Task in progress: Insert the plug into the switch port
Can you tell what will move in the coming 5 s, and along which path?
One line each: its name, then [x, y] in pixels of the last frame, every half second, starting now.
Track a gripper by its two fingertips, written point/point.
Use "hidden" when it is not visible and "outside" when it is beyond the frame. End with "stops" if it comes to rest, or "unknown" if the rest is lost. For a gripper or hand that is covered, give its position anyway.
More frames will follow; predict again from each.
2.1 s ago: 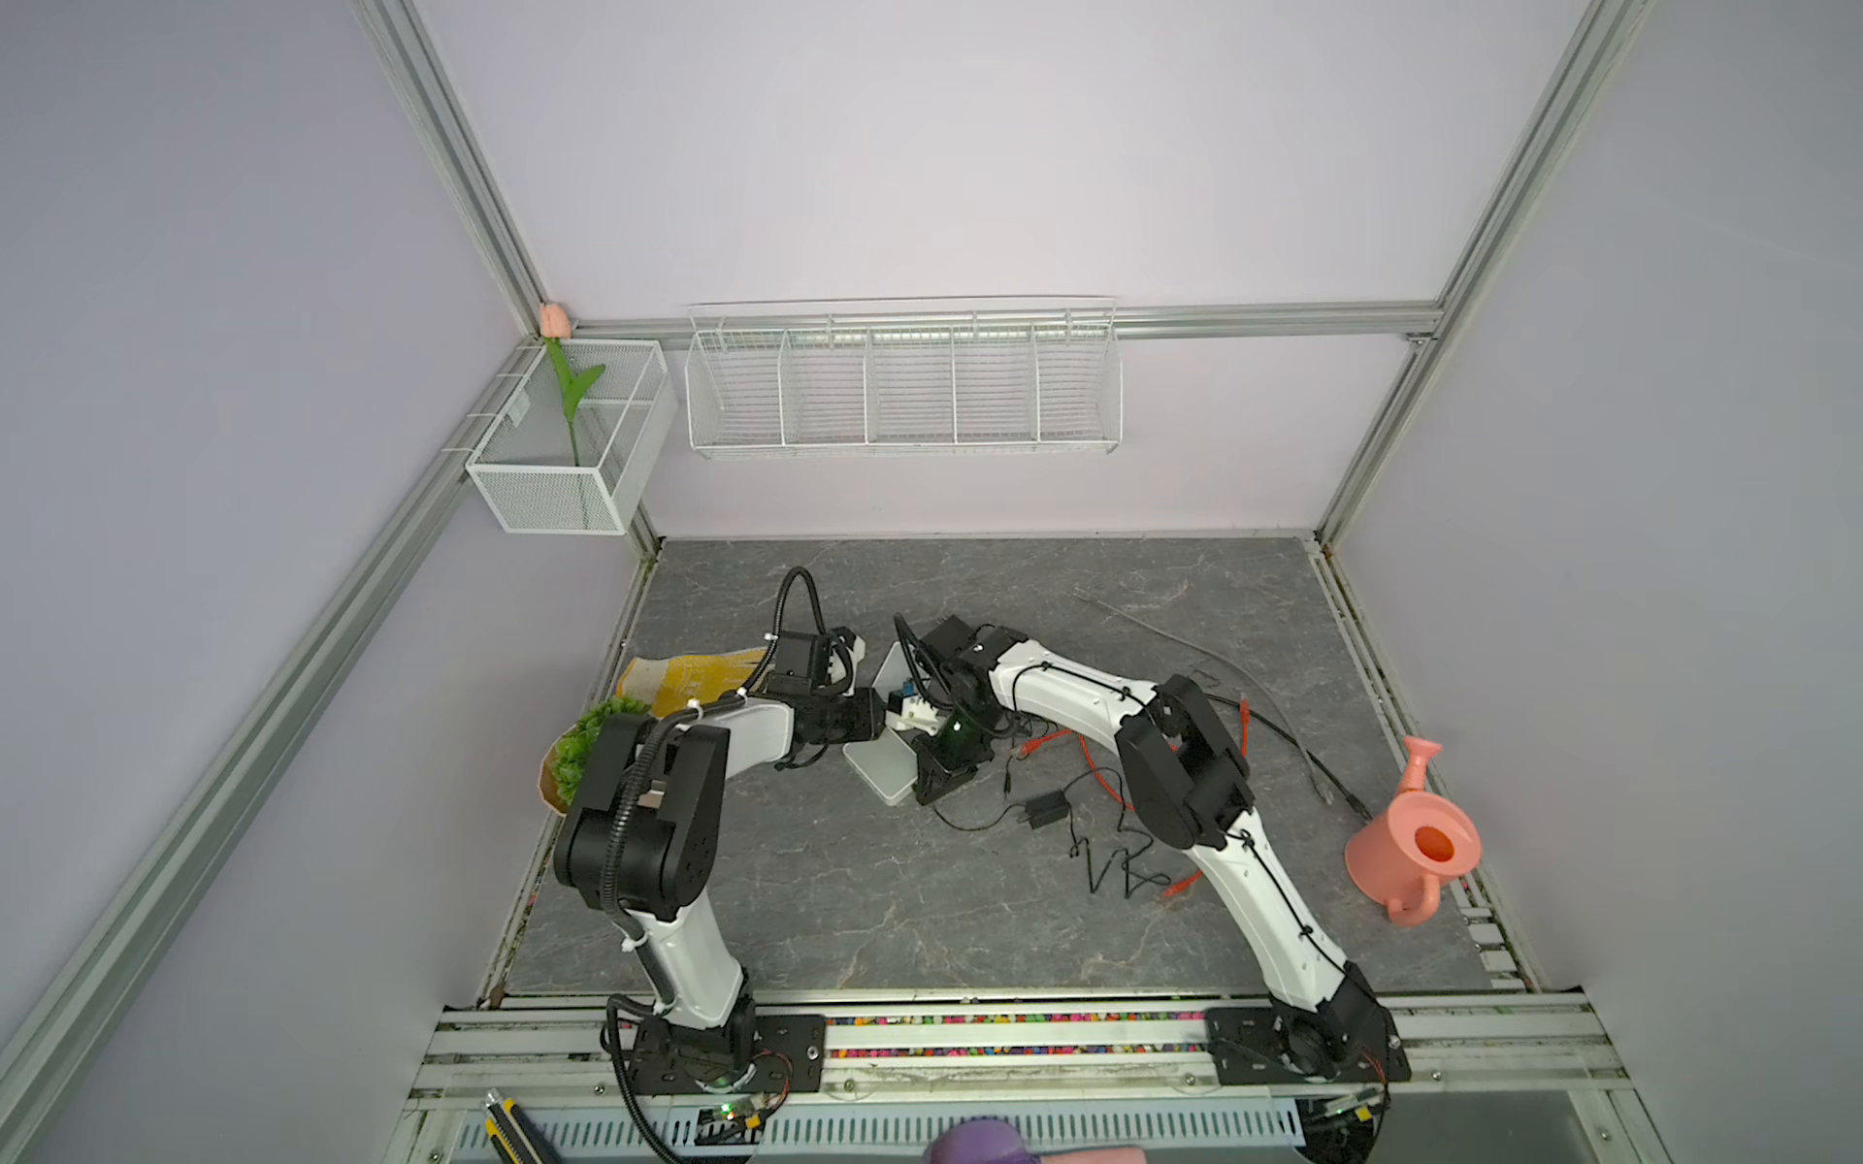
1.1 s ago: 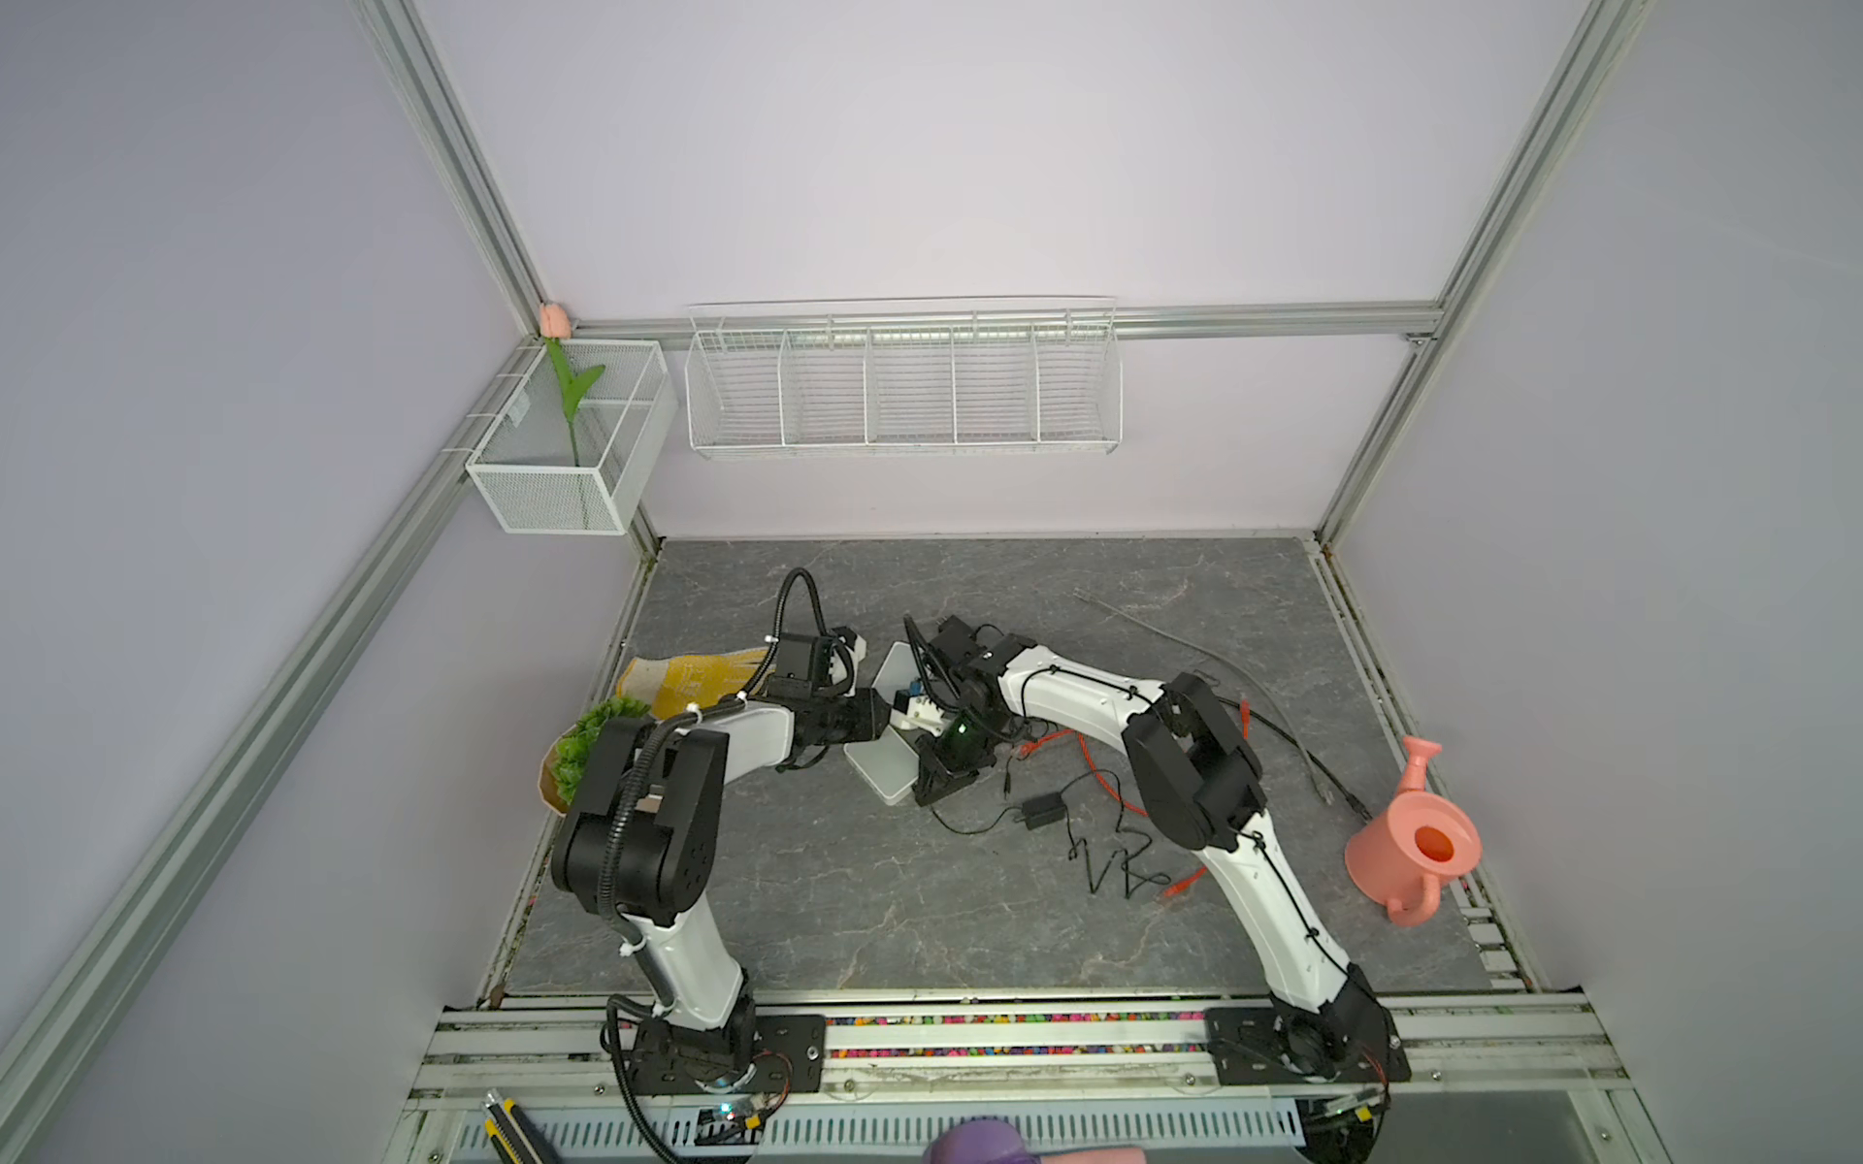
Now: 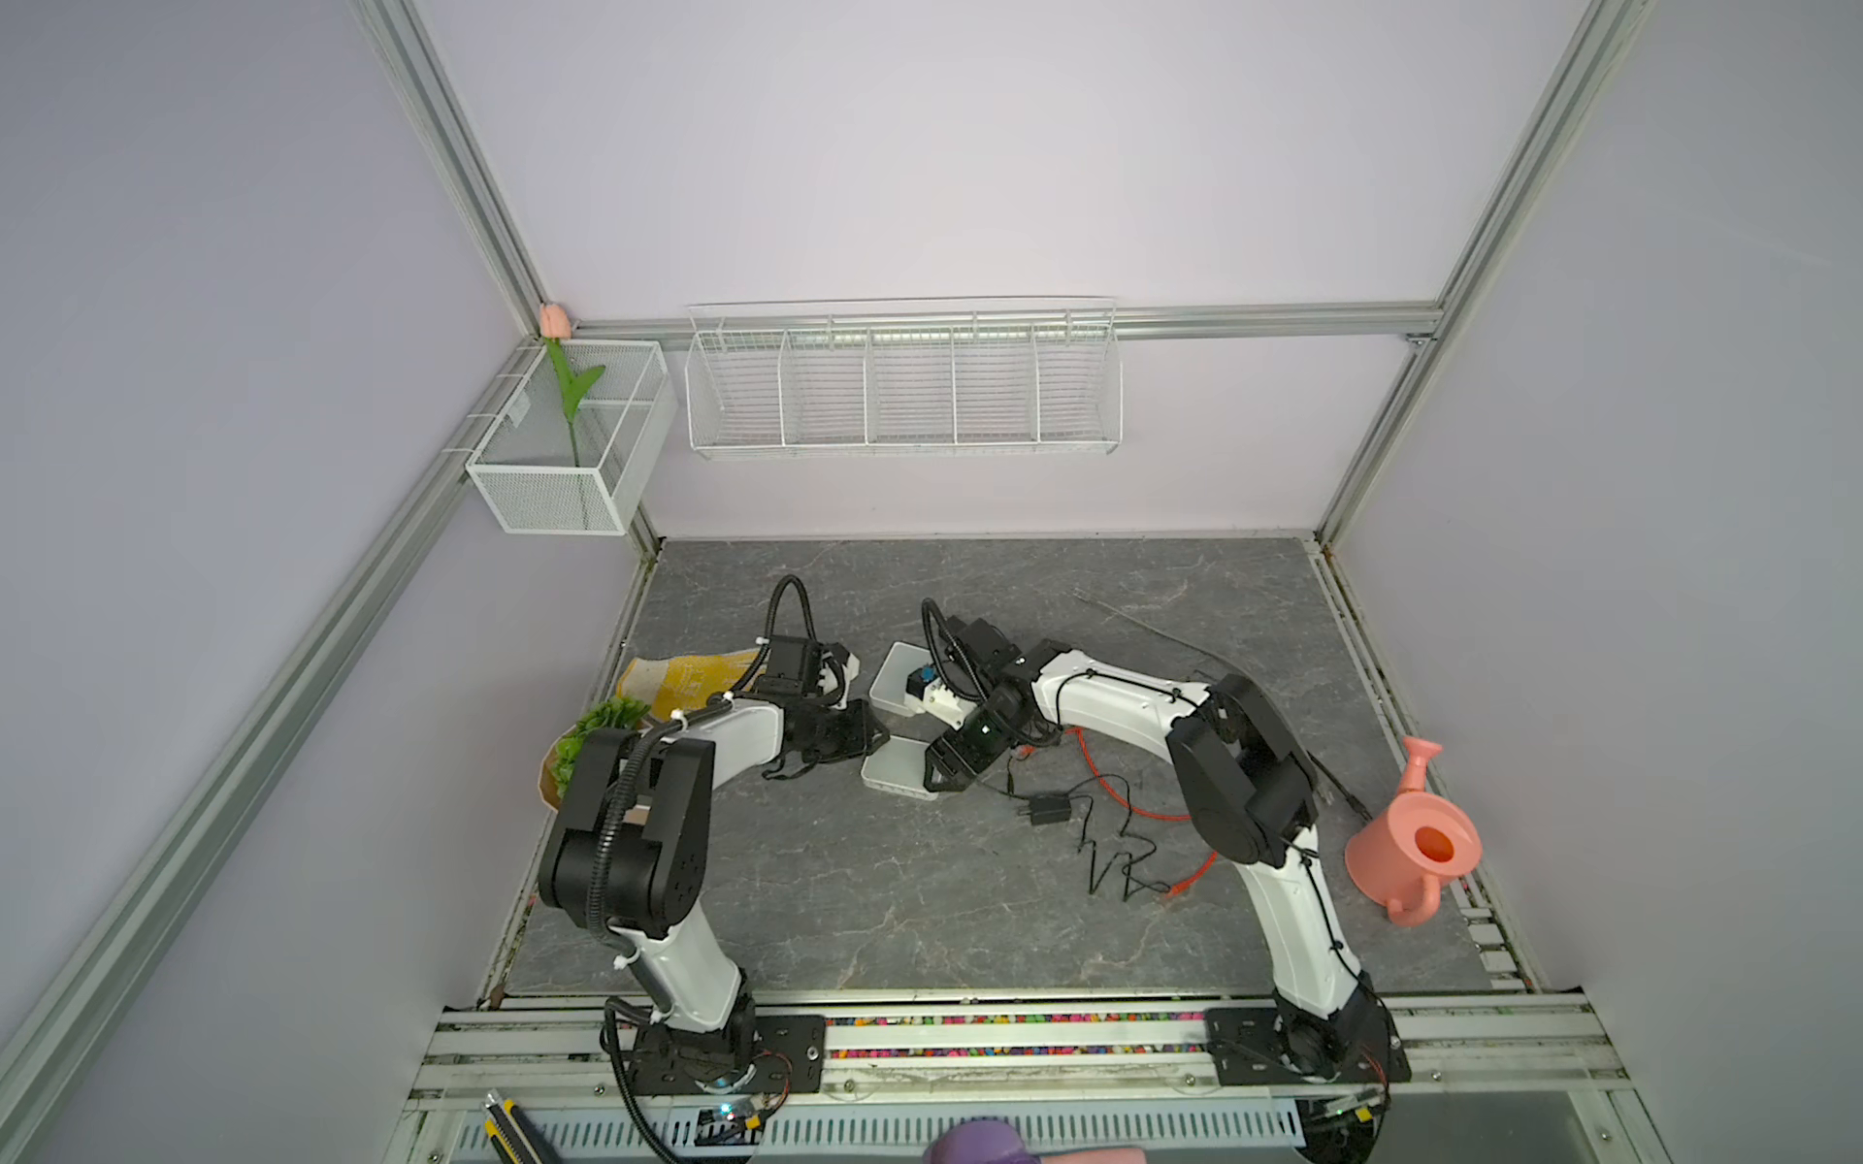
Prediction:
black power adapter with cord and plug: [1068, 818] [1068, 818] [1068, 818] [1081, 840] [1065, 830] [1034, 806] [1003, 776] [996, 768] [1005, 786] [1016, 809] [1022, 812]
robot's left gripper: [872, 741]/[889, 737] [870, 740]/[886, 736] [868, 726]/[884, 722] [872, 722]/[889, 718] [871, 715]/[888, 712] [859, 695]/[876, 691] [847, 687]/[863, 682] [844, 682]/[861, 677] [846, 683]/[862, 678] [853, 709]/[871, 704] [819, 680]/[851, 671]
robot's right gripper: [930, 787]/[957, 761] [954, 778]/[979, 752] [1009, 782]/[1044, 750] [1049, 827]/[1089, 792] [1042, 811]/[1055, 798] [1009, 765]/[1020, 751] [989, 743]/[1000, 728] [980, 737]/[990, 721] [985, 752]/[994, 736] [1006, 809]/[1029, 772] [989, 758]/[1022, 710]

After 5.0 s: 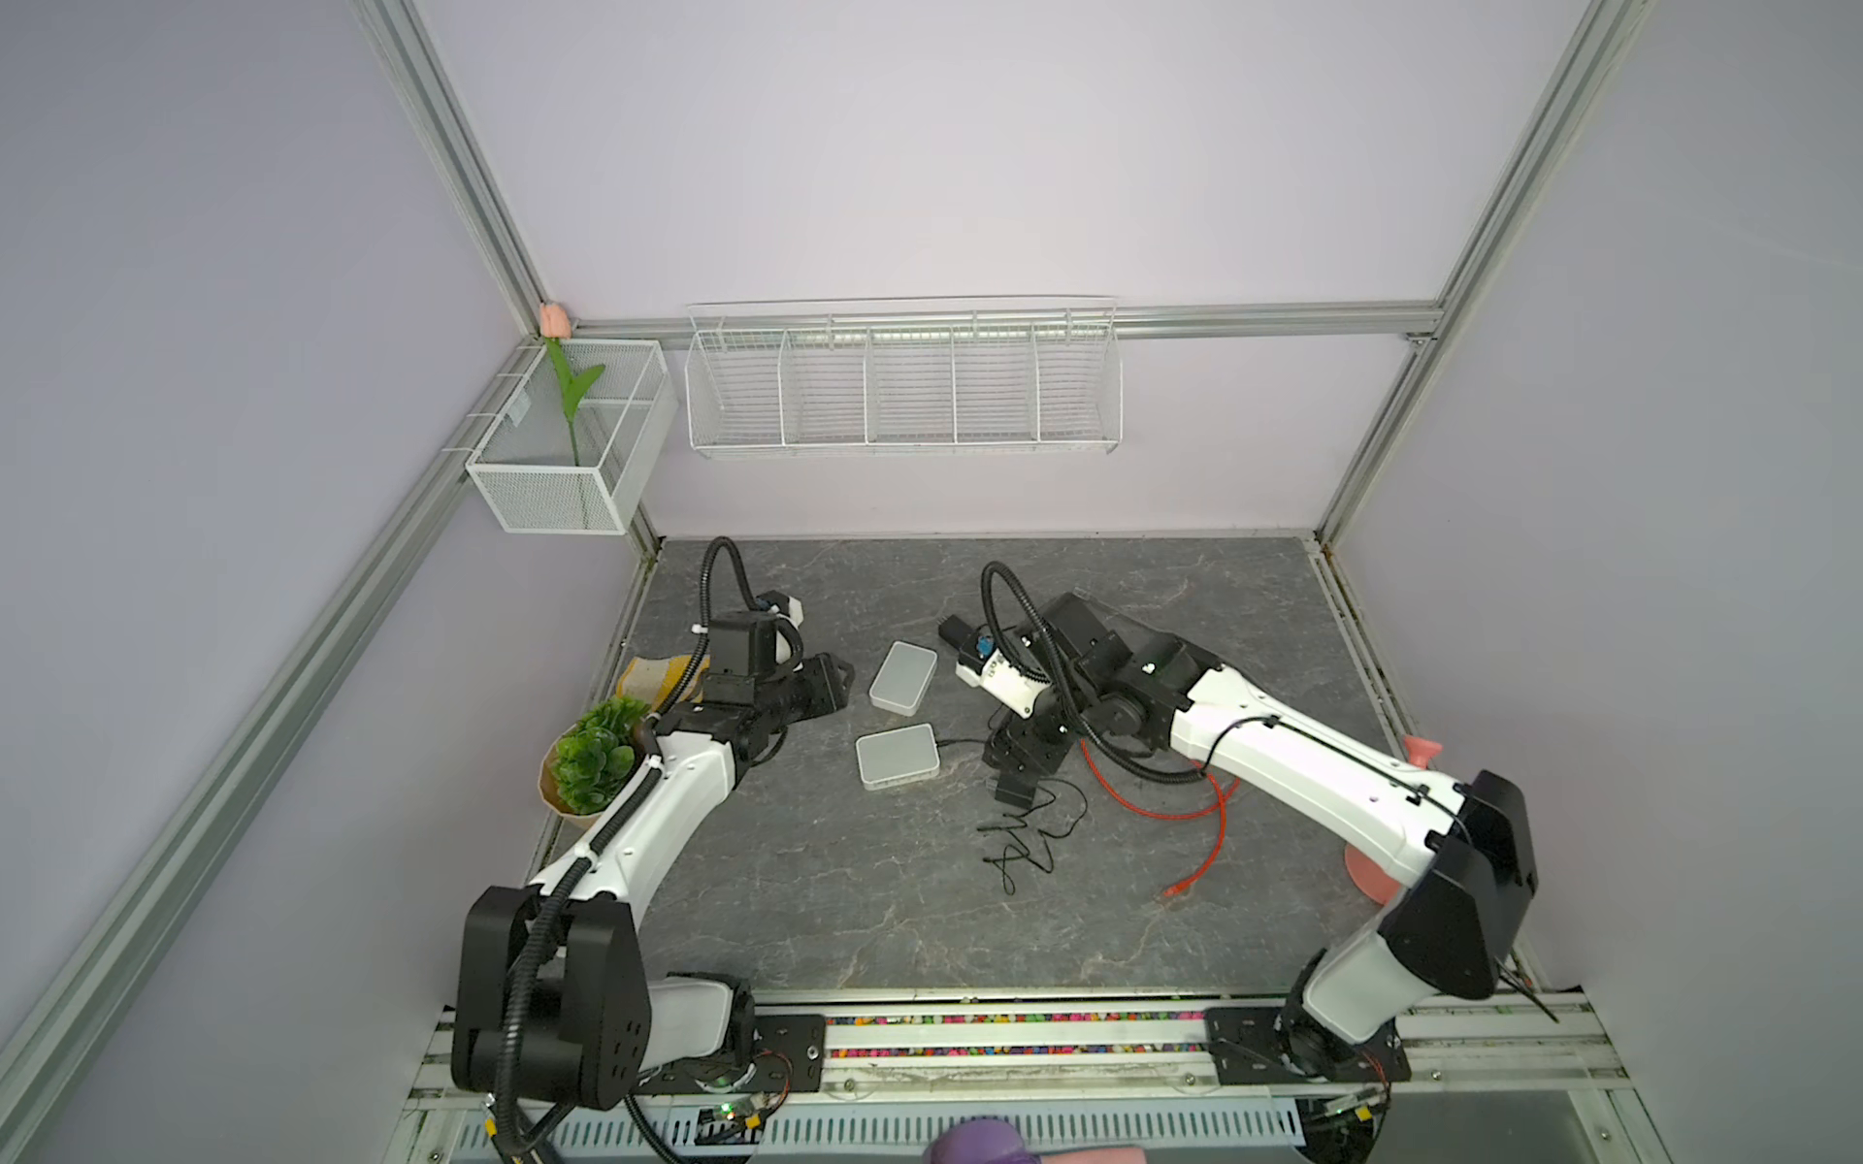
robot's left gripper: [819, 680]/[851, 671] [833, 708]/[867, 696] [839, 757]/[872, 744] [849, 752]/[880, 739] [854, 759]/[883, 745] [858, 746]/[885, 733] [851, 739]/[879, 725] [847, 749]/[878, 735] [832, 738]/[861, 721] stops
robot's right gripper: [988, 758]/[1022, 710] [933, 763]/[966, 740] [939, 737]/[958, 721] [951, 758]/[964, 741] [948, 762]/[949, 760] [956, 759]/[957, 757] [973, 745]/[975, 743] [970, 760]/[993, 740] [905, 792]/[935, 738] [906, 797]/[929, 745] [923, 793]/[941, 751]

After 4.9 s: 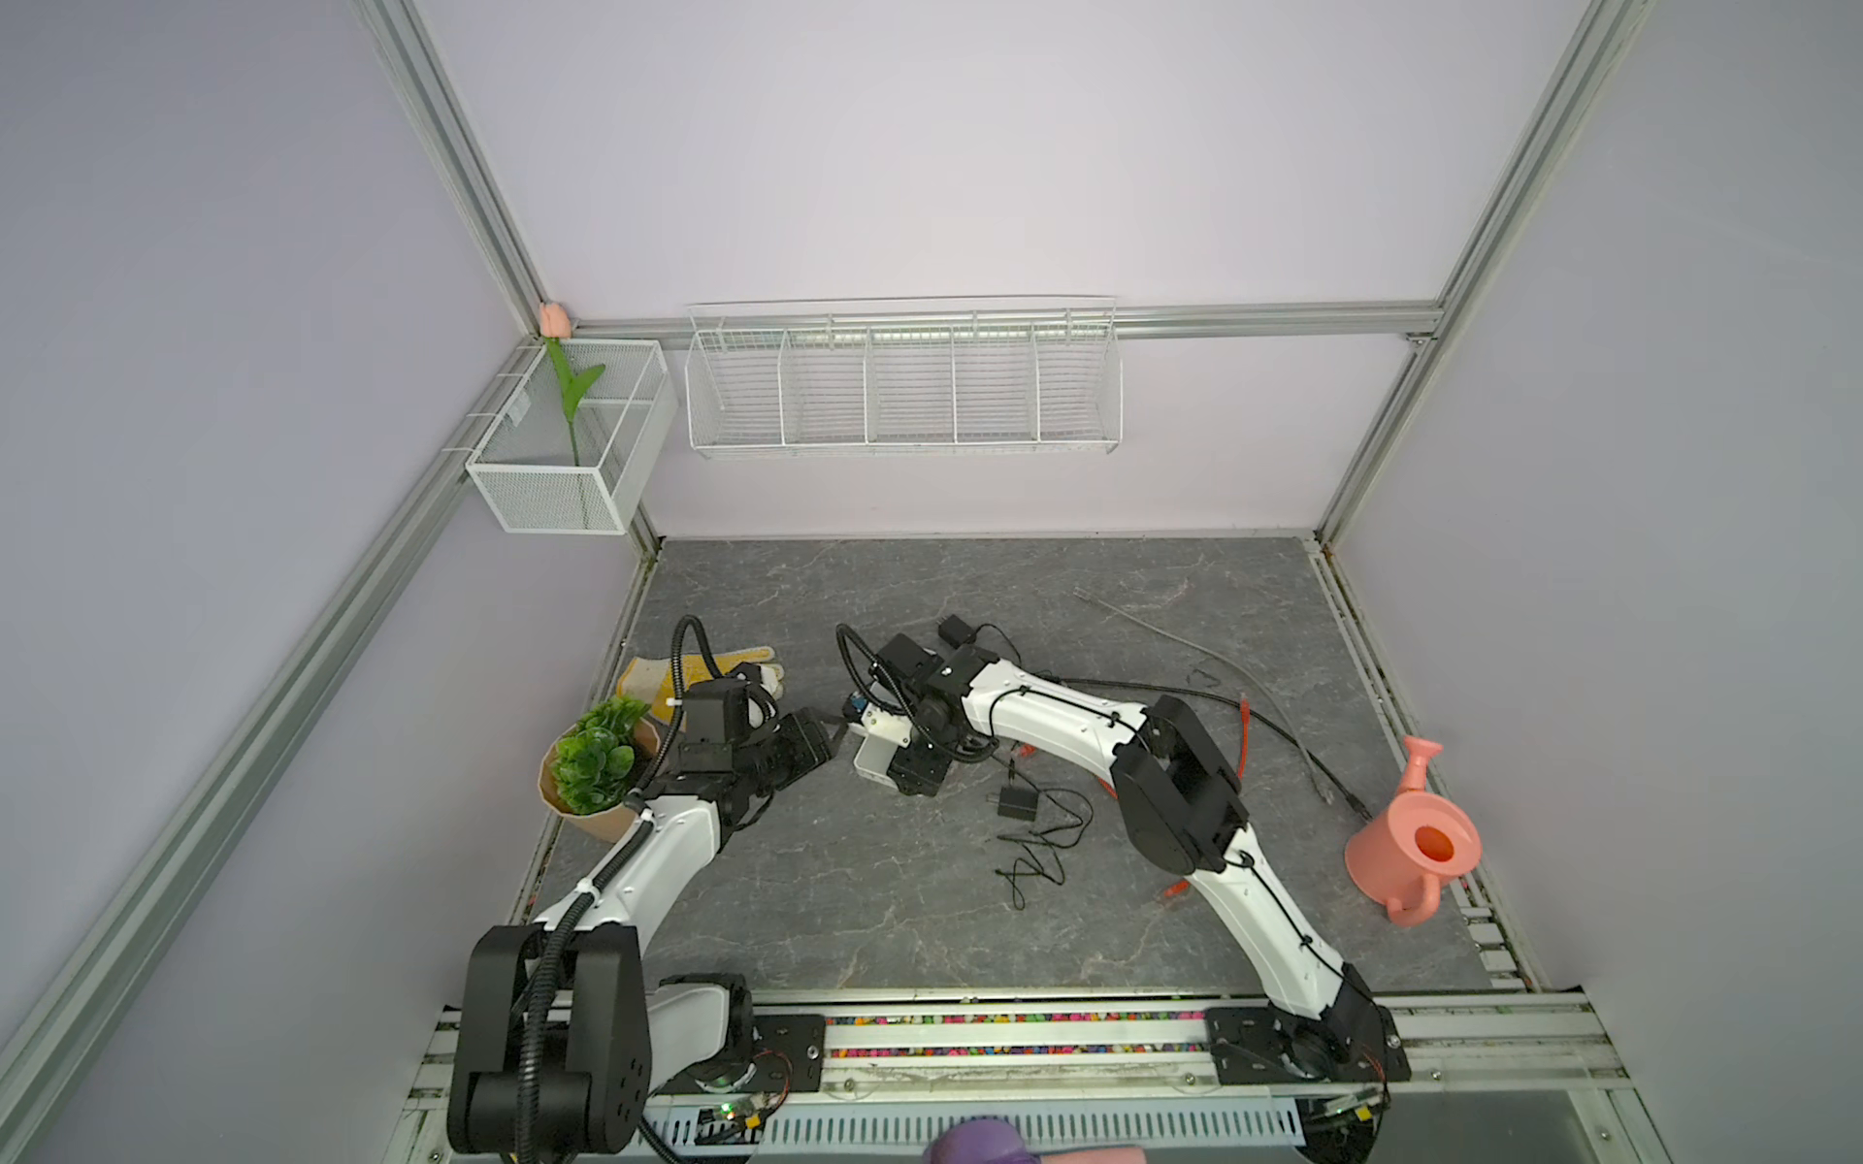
white network switch: [894, 762] [926, 736] [924, 710] [910, 698] [899, 684] [894, 684] [815, 668] [804, 675] stops
robot's left gripper: [815, 744]/[845, 725] [847, 730]/[888, 703] [879, 711]/[912, 691] [893, 704]/[916, 688] [894, 692]/[910, 680] [899, 687]/[907, 683] [804, 666]/[810, 659] [797, 677]/[804, 669] stops
robot's right gripper: [909, 788]/[926, 749] [947, 748]/[969, 697] [937, 739]/[963, 689] [913, 735]/[944, 689] [901, 729]/[934, 685] [902, 729]/[938, 684] [990, 695]/[1009, 676] [987, 744]/[997, 733] [974, 754]/[987, 738] stops

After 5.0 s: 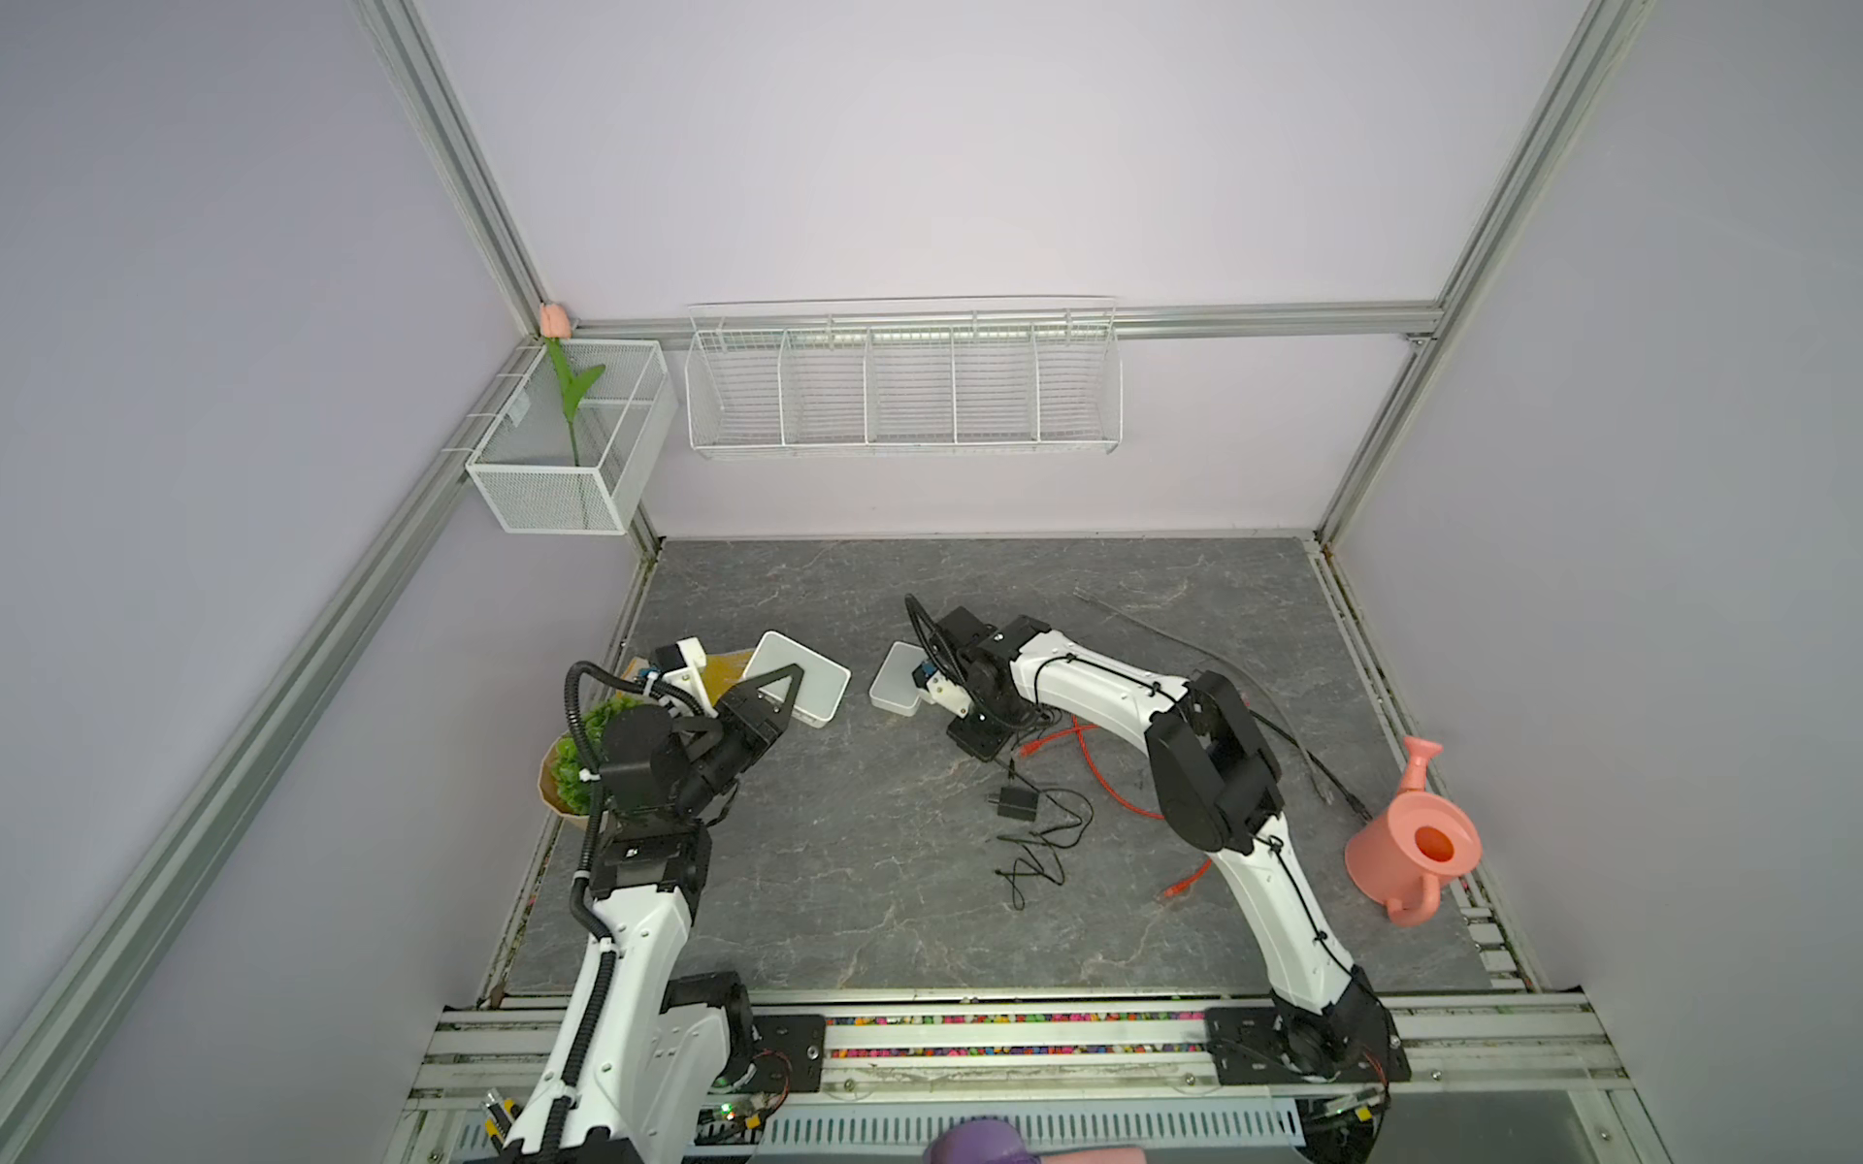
white network switch: [795, 678] [816, 671] [867, 648] [880, 638] [882, 633] [880, 633] [886, 643] stops
robot's left gripper: [790, 680]/[796, 672] [810, 677]/[815, 670] [874, 643]/[876, 640] [883, 638]/[883, 637] [888, 631]/[883, 628] [884, 631]/[876, 627] [890, 644]/[885, 640] stops
robot's right gripper: [977, 751]/[983, 744] [999, 751]/[1001, 748] [964, 760]/[965, 758] [964, 745]/[965, 742] [964, 722]/[965, 718] [971, 698]/[973, 695] [946, 707]/[947, 704] stops

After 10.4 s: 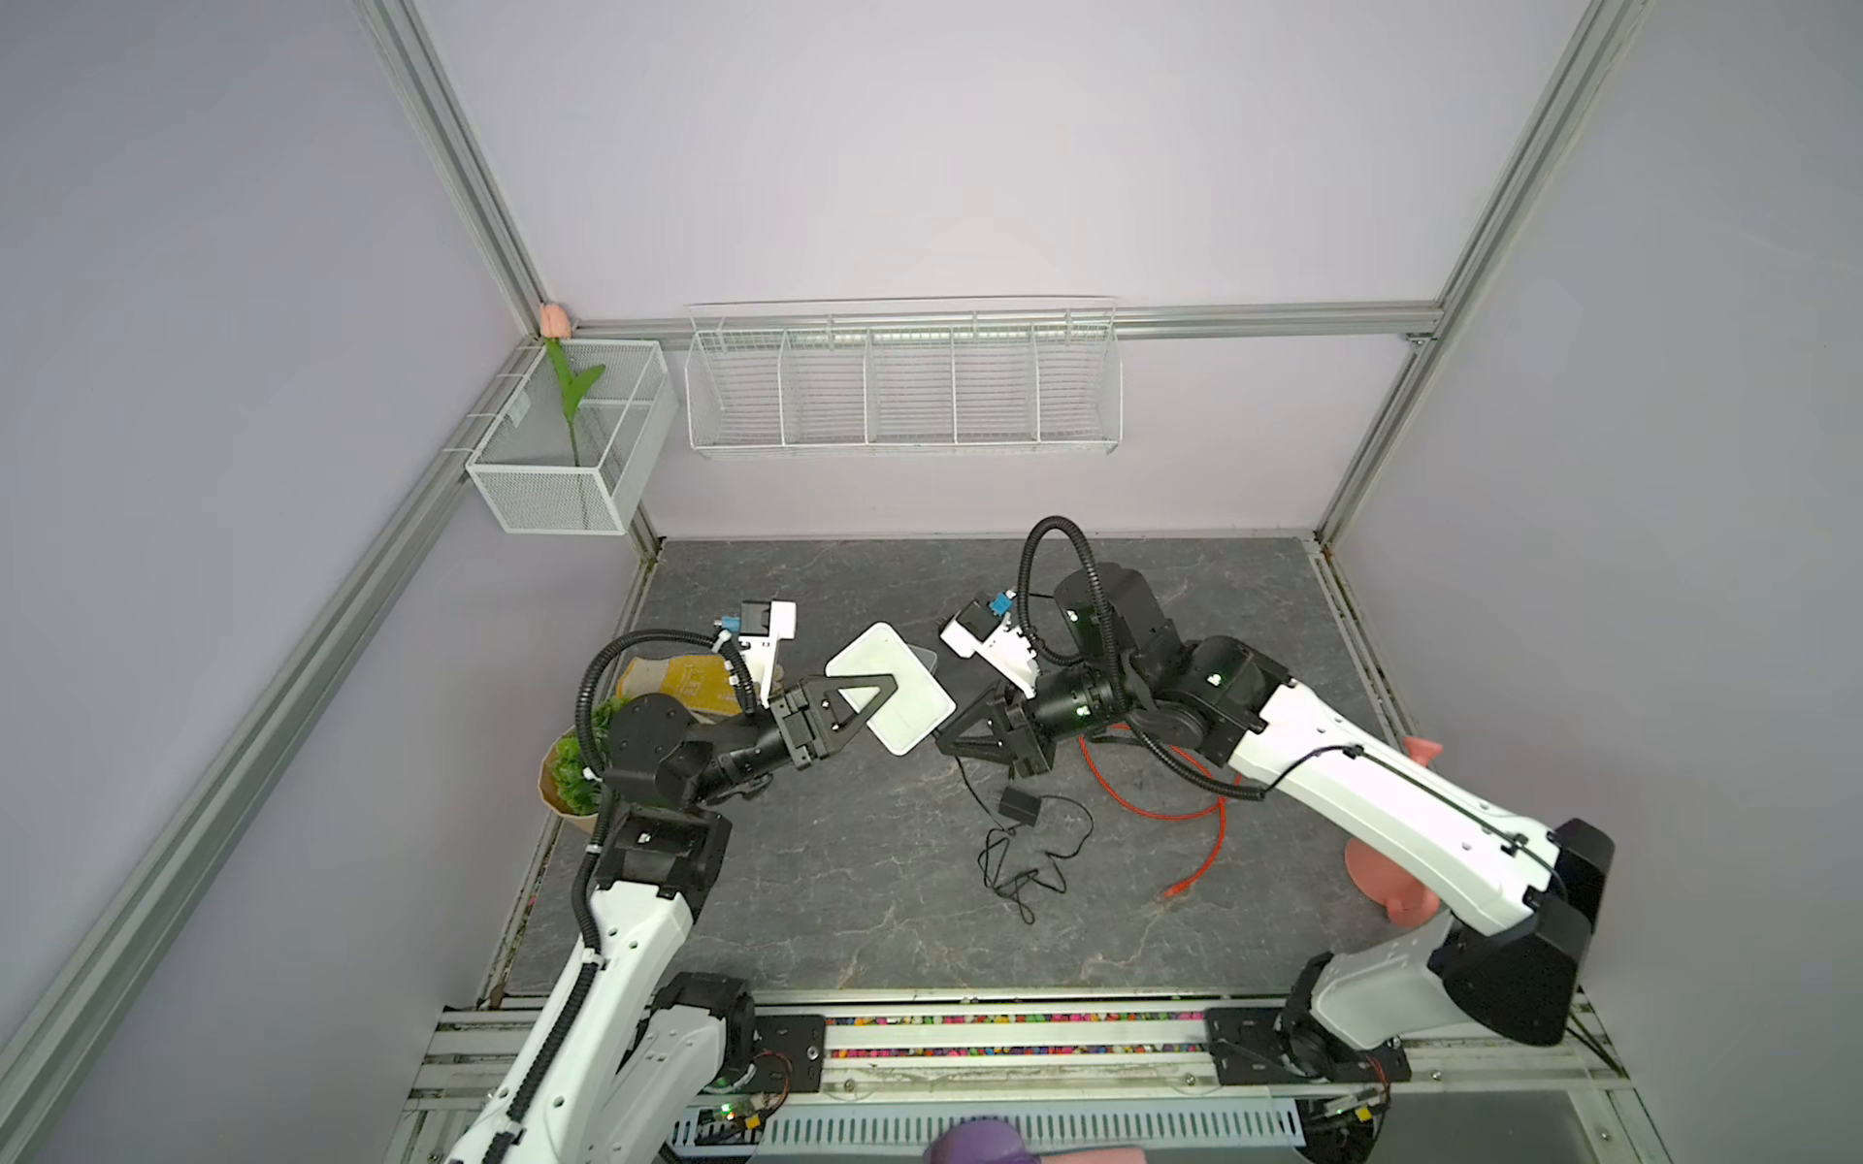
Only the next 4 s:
white network switch: [891, 690] [895, 698] [899, 707] [902, 713] [905, 719] [905, 722] [917, 733] [909, 738] [871, 760]
robot's left gripper: [890, 684]/[893, 685] [899, 687]/[900, 688] [899, 701]/[902, 704] [905, 709]/[908, 711] [907, 716]/[910, 719] [907, 719]/[910, 722] [917, 733]/[920, 734] [903, 714]/[908, 712] [858, 765]/[867, 757]
robot's right gripper: [940, 743]/[941, 741] [945, 745]/[946, 743] [948, 756]/[949, 754] [951, 763]/[952, 761] [952, 769]/[954, 767] [955, 769]/[956, 766] [956, 733]/[974, 695] [1027, 722]/[1061, 691] [1025, 799]/[1056, 773]

